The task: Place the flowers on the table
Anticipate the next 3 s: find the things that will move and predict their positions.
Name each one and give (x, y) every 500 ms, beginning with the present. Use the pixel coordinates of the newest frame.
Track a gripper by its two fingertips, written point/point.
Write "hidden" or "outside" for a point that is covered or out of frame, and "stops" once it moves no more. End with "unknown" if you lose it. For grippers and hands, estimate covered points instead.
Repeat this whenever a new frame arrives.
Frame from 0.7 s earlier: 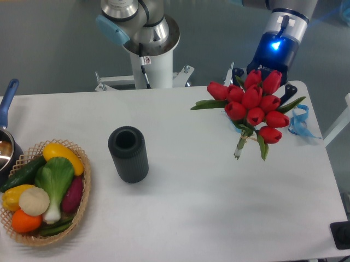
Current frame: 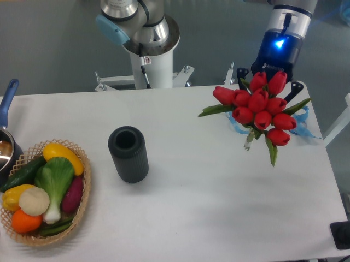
red tulip bouquet: (258, 110) (254, 116) (240, 133) (234, 157) (234, 179) (233, 190) (233, 193)
gripper: (262, 123)/(247, 118) (266, 122)/(251, 118) (251, 123)/(238, 119) (246, 152)/(234, 146) (246, 176)/(235, 170) (247, 185)/(232, 176) (268, 176)/(238, 162)

